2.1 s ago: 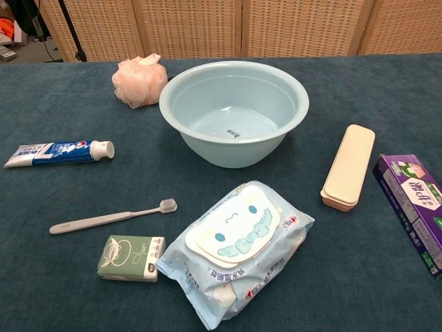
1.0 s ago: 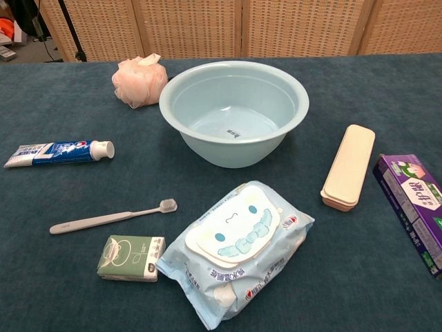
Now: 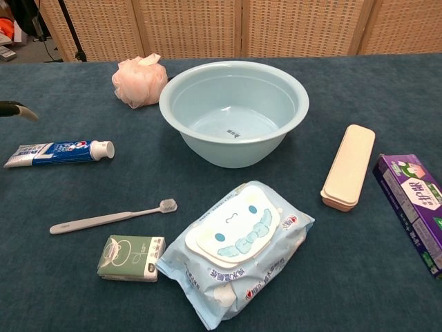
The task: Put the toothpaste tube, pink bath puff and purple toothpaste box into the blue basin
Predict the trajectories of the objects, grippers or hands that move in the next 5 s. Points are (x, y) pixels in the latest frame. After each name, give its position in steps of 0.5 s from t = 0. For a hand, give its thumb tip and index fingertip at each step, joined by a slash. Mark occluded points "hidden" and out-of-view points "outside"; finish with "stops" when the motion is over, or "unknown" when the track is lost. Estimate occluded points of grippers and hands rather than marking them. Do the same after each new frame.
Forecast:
blue and white toothpaste tube: (61, 153) (61, 153) (61, 153) (59, 146) (55, 130) (84, 86) (167, 55) (232, 66) (260, 90) (258, 111) (258, 111)
left robot hand: (0, 165)/(37, 119) (27, 166)/(62, 128) (43, 164)/(68, 135) (47, 160)/(64, 134) (44, 143)/(57, 117) (72, 99)/(86, 72) (151, 69)/(166, 41) (217, 79)/(231, 52) (244, 97)/(258, 69) (217, 96)/(238, 61) (129, 88)/(155, 53)

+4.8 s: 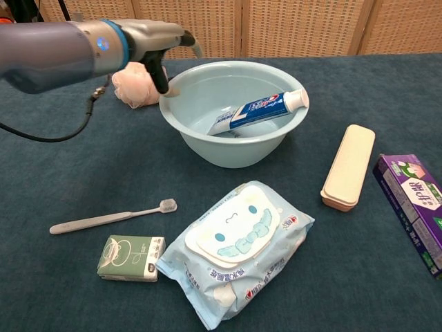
pink bath puff: (140, 82) (140, 82) (140, 82) (140, 82) (140, 82) (141, 82) (144, 83) (143, 88) (138, 87) (131, 76) (124, 47)
left robot hand: (178, 92)/(200, 57) (74, 89)/(103, 54) (40, 111)/(70, 73) (77, 113)/(103, 71) (106, 99)/(125, 61) (118, 97)/(132, 61) (127, 104)/(142, 65) (127, 100)/(138, 71) (120, 93)/(130, 68) (113, 72)/(121, 50) (106, 41)/(112, 19)

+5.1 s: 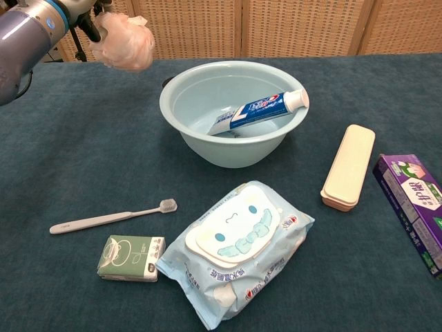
pink bath puff: (123, 41) (174, 11) (214, 44) (202, 98) (205, 111) stops
left robot hand: (104, 35)/(110, 12) (143, 0)/(152, 0) (190, 29)/(193, 1) (182, 84)/(193, 58) (140, 108)/(164, 63) (56, 116)/(89, 69) (0, 145)/(35, 97) outside outside outside (0, 211)/(2, 165)
right robot hand: outside outside outside outside outside outside outside outside (441, 211)/(434, 145) outside (441, 190)/(416, 120)

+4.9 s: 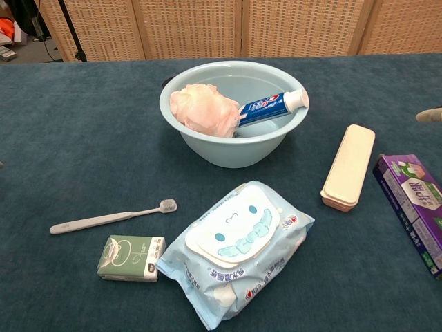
purple toothpaste box: (422, 212) (422, 212) (421, 211) (419, 205) (419, 203) (420, 192) (422, 179) (424, 174) (425, 171) stops
left robot hand: (0, 211)/(2, 165) outside outside outside outside outside outside outside outside (0, 199)/(2, 151) (0, 199)/(3, 151)
right robot hand: (441, 187)/(417, 118) (441, 202)/(411, 129) (441, 222)/(411, 146) (433, 235)/(410, 153) (429, 244)/(403, 152) (441, 232)/(422, 150) outside outside (441, 196)/(436, 126) (441, 191)/(425, 126) (441, 190)/(437, 146)

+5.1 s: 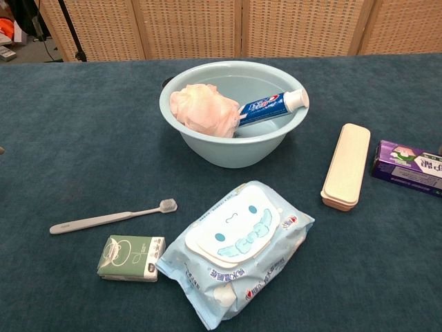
blue and white toothpaste tube: (258, 111) (258, 111) (258, 111) (258, 111) (258, 111) (258, 111) (255, 112) (243, 116) stops
purple toothpaste box: (429, 171) (433, 171) (436, 166) (441, 146) (440, 99) (378, 68) (300, 75) (266, 78) (274, 92) stops
right robot hand: (441, 190)/(440, 151) outside outside outside outside (407, 90)/(393, 46) (330, 100)/(314, 55) (298, 93)/(279, 48) (323, 77)/(298, 24) (367, 71)/(341, 17) outside

